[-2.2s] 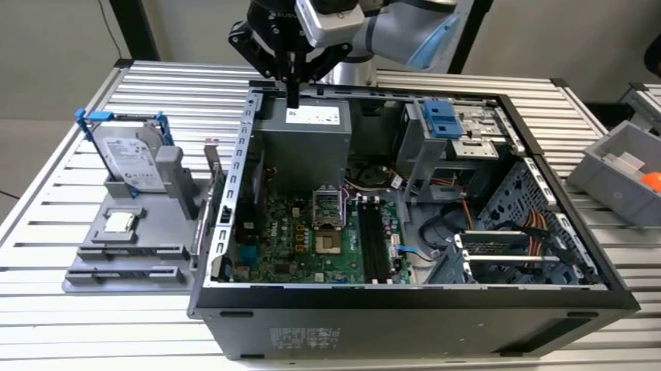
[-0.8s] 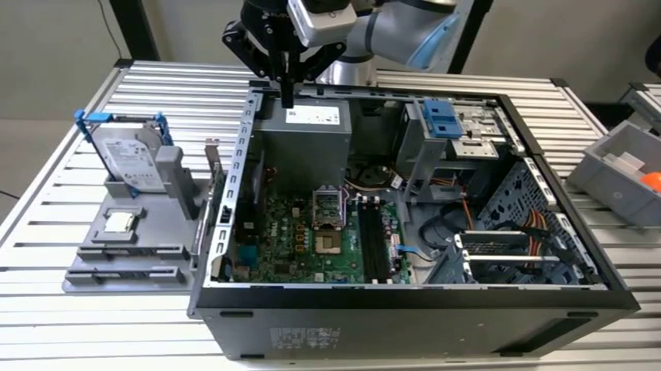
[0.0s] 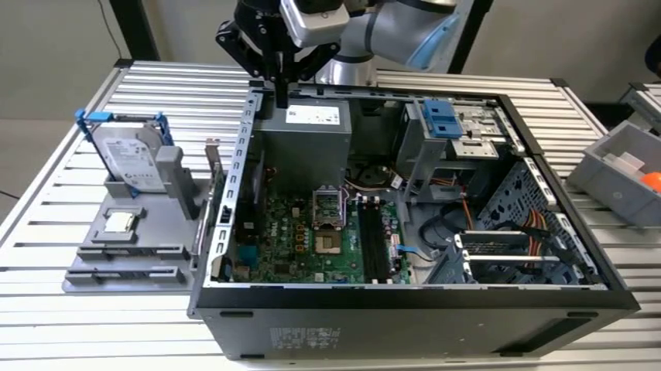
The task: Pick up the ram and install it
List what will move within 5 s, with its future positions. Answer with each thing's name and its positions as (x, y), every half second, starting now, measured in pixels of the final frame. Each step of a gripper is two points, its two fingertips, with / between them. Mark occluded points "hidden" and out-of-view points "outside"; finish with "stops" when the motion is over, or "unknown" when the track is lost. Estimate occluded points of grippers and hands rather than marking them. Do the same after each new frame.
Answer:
gripper: (284, 103)/(284, 103) (281, 103)/(281, 103) (278, 103)/(278, 103) (275, 103)/(275, 103) (272, 103)/(272, 103) (268, 103)/(268, 103) (265, 102)/(265, 102) (263, 102)/(263, 102) (261, 102)/(261, 102) stops

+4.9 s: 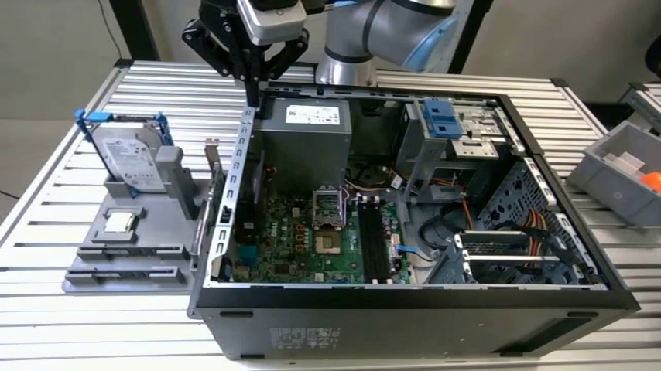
gripper: (257, 102)/(257, 102) (254, 102)/(254, 102) (251, 102)/(251, 102) (247, 102)/(247, 102) (244, 102)/(244, 102) (241, 102)/(241, 102) (238, 102)/(238, 102) (235, 102)/(235, 102) (233, 102)/(233, 102) stops

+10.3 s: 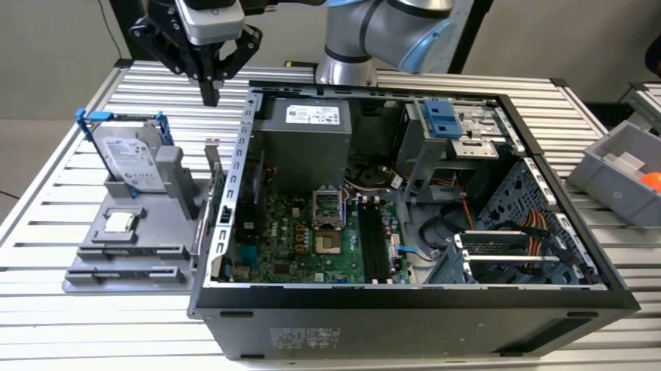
gripper: (214, 101)/(214, 101) (211, 101)/(211, 101) (209, 101)/(209, 101) (207, 101)/(207, 101) (204, 101)/(204, 101) (202, 101)/(202, 101) (200, 101)/(200, 101) (197, 100)/(197, 100) (195, 100)/(195, 100) (193, 100)/(193, 100) (187, 100)/(187, 100)

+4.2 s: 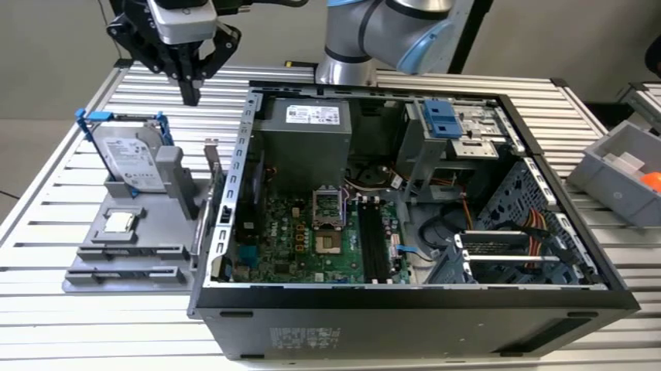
gripper: (194, 100)/(194, 100) (191, 100)/(191, 100) (185, 100)/(185, 100) (178, 100)/(178, 100) (178, 100)/(178, 100) (177, 100)/(177, 100) (174, 100)/(174, 100) (171, 100)/(171, 100) (168, 100)/(168, 100) (165, 99)/(165, 99) (162, 99)/(162, 99)

